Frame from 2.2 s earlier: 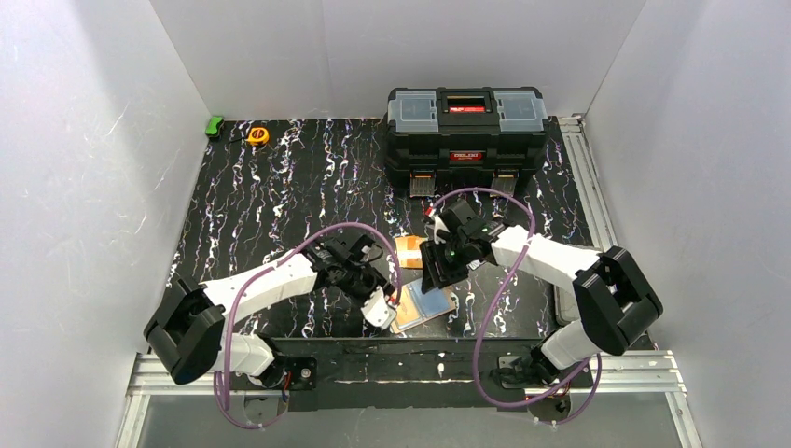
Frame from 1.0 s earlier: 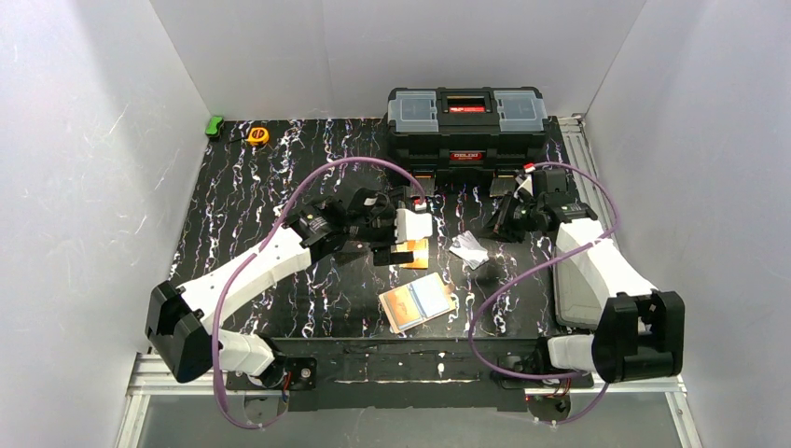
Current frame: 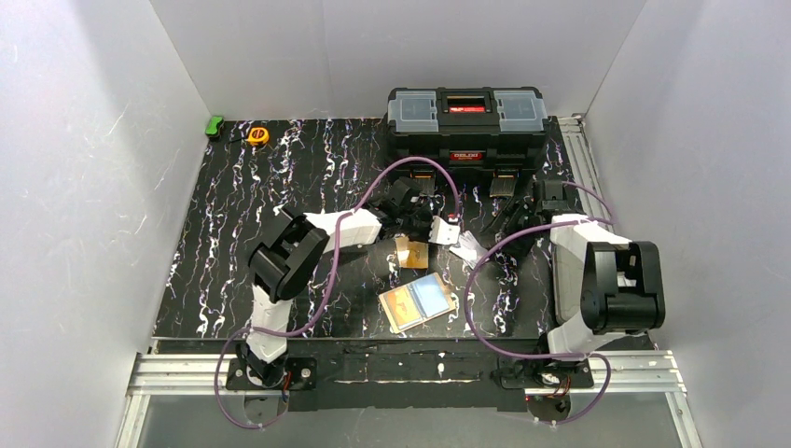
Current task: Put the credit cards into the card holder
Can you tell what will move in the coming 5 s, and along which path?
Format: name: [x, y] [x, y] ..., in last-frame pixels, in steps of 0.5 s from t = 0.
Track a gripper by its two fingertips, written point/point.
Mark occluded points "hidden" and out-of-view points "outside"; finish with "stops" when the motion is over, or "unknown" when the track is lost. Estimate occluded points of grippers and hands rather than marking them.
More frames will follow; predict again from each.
left gripper: [455, 236]/[450, 249] [457, 246]/[451, 257] [458, 251]/[452, 262] [461, 252]/[455, 263] stops
right gripper: [486, 231]/[501, 252] [476, 228]/[491, 250] [469, 230]/[484, 250] [468, 233]/[483, 252] [468, 237]/[484, 255] [468, 242]/[482, 259] [469, 249]/[481, 266] [470, 253]/[480, 271] stops

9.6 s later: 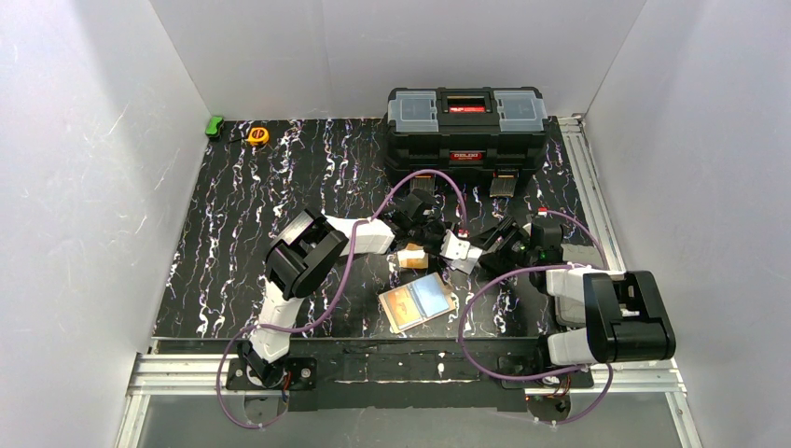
silver credit card: [467, 260] [466, 260] hidden hidden hidden hidden [445, 256] [446, 276] [455, 287] stops
left gripper: [465, 248]/[459, 259] [464, 249]/[457, 260] [464, 250]/[458, 261] [464, 251]/[458, 263] [459, 253]/[453, 265] [435, 254]/[429, 269] [410, 256]/[405, 274] [395, 291]/[389, 305] [394, 298]/[389, 310] [393, 300]/[389, 312] [391, 304]/[387, 314]
right gripper: [471, 241]/[480, 262] [470, 241]/[477, 262] [469, 244]/[474, 263] [468, 248]/[472, 263] [465, 250]/[468, 263] [456, 252]/[459, 261] [446, 254]/[450, 259] [445, 270]/[450, 273] [452, 280]/[457, 282] stops

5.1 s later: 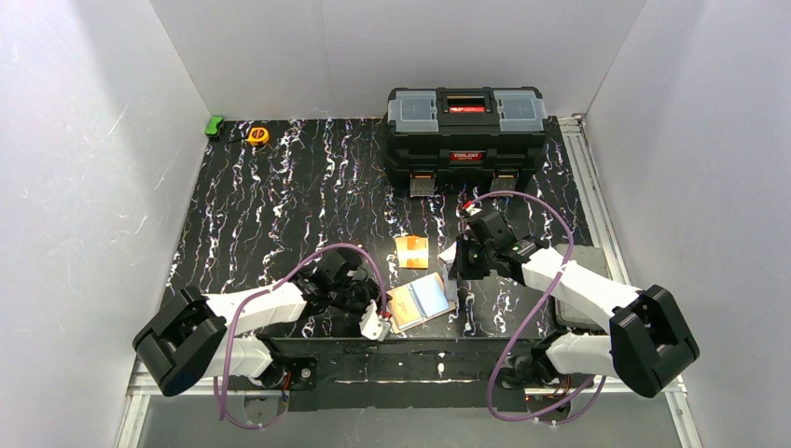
silver credit card: [451, 285] [448, 284] [446, 283] [449, 282] [447, 283] [445, 283] [442, 286] [438, 285] [435, 285] [433, 285] [425, 291]
right gripper: [449, 276]/[454, 278] [444, 277]/[449, 279] [443, 276]/[448, 279] [446, 275]/[451, 277] [444, 276]/[449, 278] [443, 277]/[448, 280] [439, 281]/[444, 282] [436, 281]/[441, 282] [432, 281]/[437, 283] [428, 281]/[434, 283] [421, 285]/[427, 287]

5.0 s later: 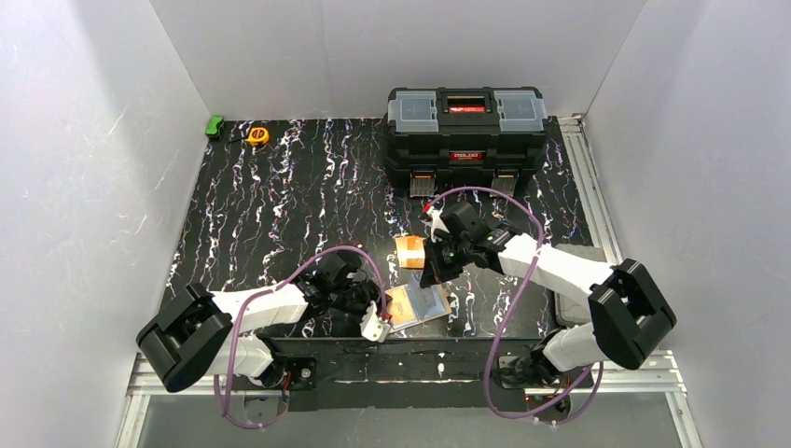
open card holder with blue sleeves: [414, 303] [415, 303] [415, 303] [415, 300] [415, 297] [417, 297] [420, 296] [424, 298] [428, 299] stops
left gripper: [389, 306]/[387, 314] [389, 306]/[387, 314] [388, 305]/[386, 315] [383, 304]/[381, 317] [387, 300]/[382, 317] [396, 299]/[389, 316] [399, 302]/[392, 317] [401, 299]/[394, 314] [404, 294]/[398, 311] [412, 286]/[405, 306] [416, 285]/[406, 303]

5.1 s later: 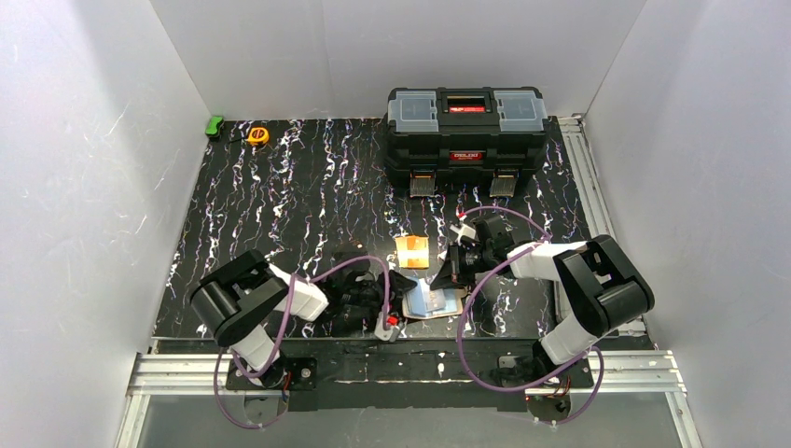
open card holder with blue sleeves: [433, 299] [435, 299] [430, 299] [429, 299] [428, 299] [428, 299] [431, 289] [436, 276] [440, 264] stops
silver credit card: [435, 298] [437, 298] [436, 298] [434, 288] [432, 287] [430, 290] [437, 280] [446, 266] [453, 252] stops
left gripper: [417, 285]/[407, 302] [417, 285]/[409, 303] [407, 293]/[401, 309] [407, 284]/[400, 305] [408, 285]/[400, 305] [410, 292]/[401, 308] [413, 284]/[404, 297] [417, 272]/[407, 284] [420, 261]/[410, 271] stops
right gripper: [429, 287]/[434, 290] [431, 287]/[436, 290] [431, 287]/[436, 290] [429, 279]/[434, 281] [427, 278]/[432, 280] [427, 280]/[431, 283] [434, 270]/[439, 273] [444, 256]/[448, 259] [453, 243]/[457, 246] stops

